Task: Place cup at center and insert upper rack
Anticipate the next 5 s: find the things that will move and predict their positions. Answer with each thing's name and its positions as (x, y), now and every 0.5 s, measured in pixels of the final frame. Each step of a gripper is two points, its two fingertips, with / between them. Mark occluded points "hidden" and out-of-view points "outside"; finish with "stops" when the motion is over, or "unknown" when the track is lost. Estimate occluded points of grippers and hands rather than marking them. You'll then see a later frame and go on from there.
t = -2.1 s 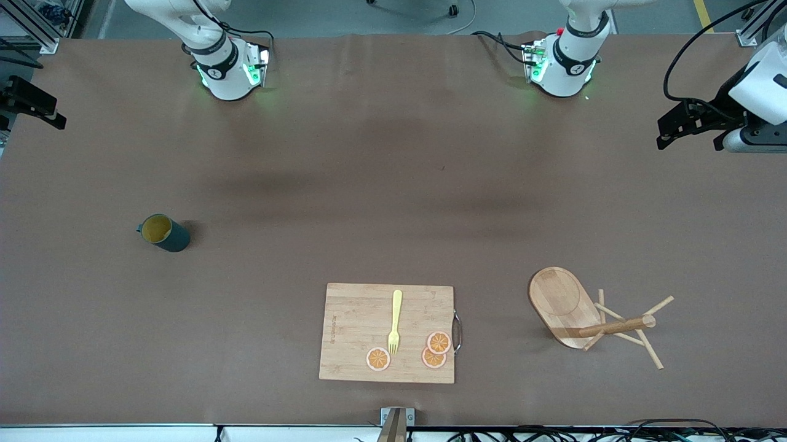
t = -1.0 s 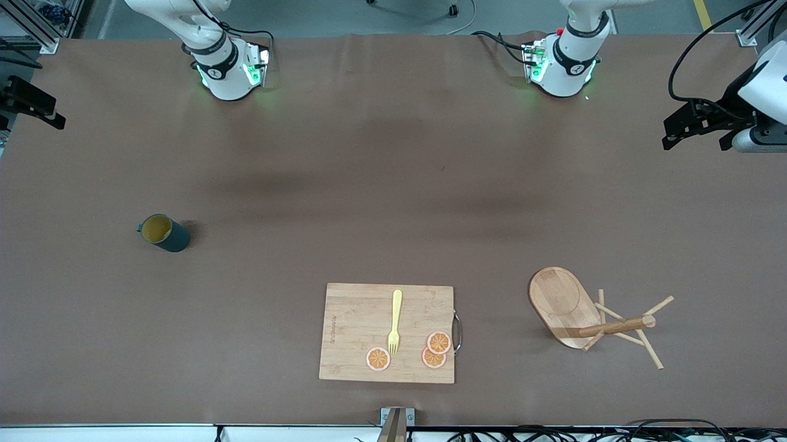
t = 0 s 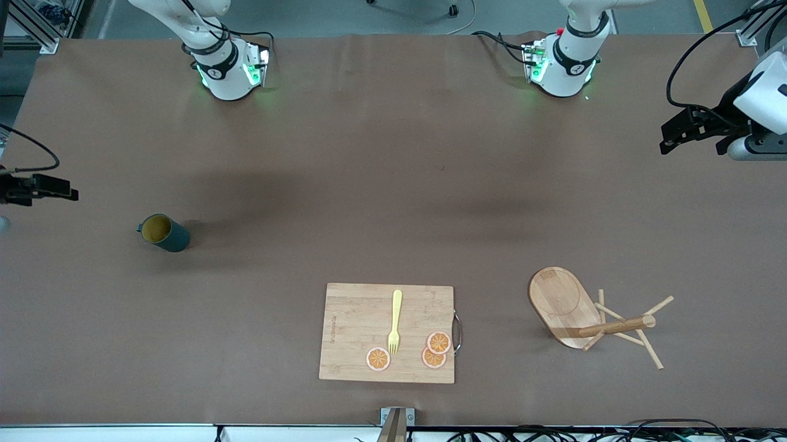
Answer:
dark teal mug: (164, 233) (164, 233) (164, 233) (165, 233) (169, 229) (230, 219) (305, 208) (369, 199) (397, 201) stops
robot's left gripper: (664, 151)/(715, 151) (663, 152)/(714, 152) (661, 153)/(712, 154) (660, 154)/(711, 154) (657, 153)/(708, 154) (655, 156)/(705, 157) (651, 158)/(702, 159) (652, 159)/(703, 160) (642, 159)/(693, 160) (622, 175)/(671, 175) (556, 191)/(601, 185)
robot's right gripper: (32, 202)/(75, 197) (101, 232)/(136, 222) (126, 243)/(157, 228) (144, 241)/(162, 232) (153, 234)/(154, 233) (187, 224)/(188, 224) (289, 208)/(291, 208) (356, 195)/(357, 196) (384, 197)/(385, 197) (387, 197)/(394, 199) (368, 196)/(400, 201)

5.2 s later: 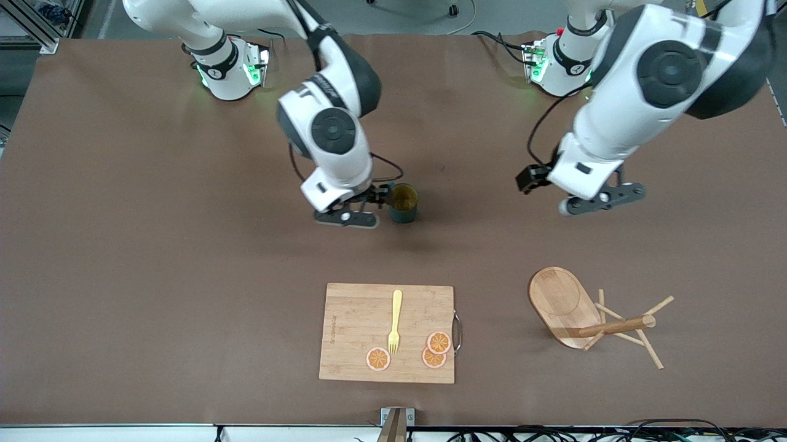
dark teal mug: (402, 203) (402, 203) (402, 203) (402, 203) (402, 203) (402, 203) (402, 203) (405, 207) (429, 220) (479, 240) (518, 264)
robot's left gripper: (524, 190)/(566, 179) (439, 176)/(471, 153) (391, 174)/(415, 150) (374, 190)/(394, 171) (375, 189)/(394, 172) (384, 193)/(398, 180) (387, 193)/(397, 185) (389, 193)/(394, 188) (408, 202)/(412, 196) (463, 222)/(467, 214) (515, 251)/(517, 242)
robot's right gripper: (341, 201)/(378, 204) (223, 218)/(264, 212) (100, 224)/(144, 220) (49, 214)/(95, 213) (45, 208)/(92, 207) (32, 186)/(79, 186) (32, 159)/(79, 158) (21, 137)/(71, 136) (15, 125)/(66, 124) stops

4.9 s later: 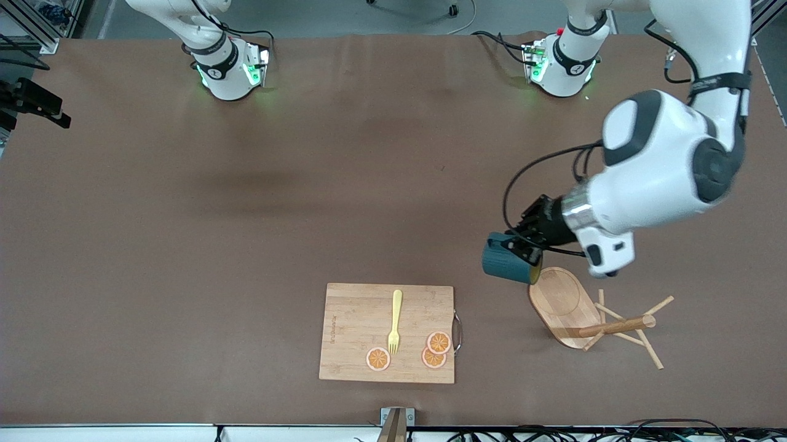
dark teal mug: (510, 258) (539, 282) (561, 297) (574, 303) (586, 309) (593, 312) stops
robot's left gripper: (503, 245)/(506, 236) (540, 271)/(541, 262) (569, 287)/(568, 278) (586, 298)/(583, 289) (598, 303)/(596, 293) (610, 306)/(607, 296) (617, 317)/(606, 284) (637, 304)/(627, 262) (635, 255)/(660, 227) (644, 206)/(690, 195) (647, 157)/(697, 155)

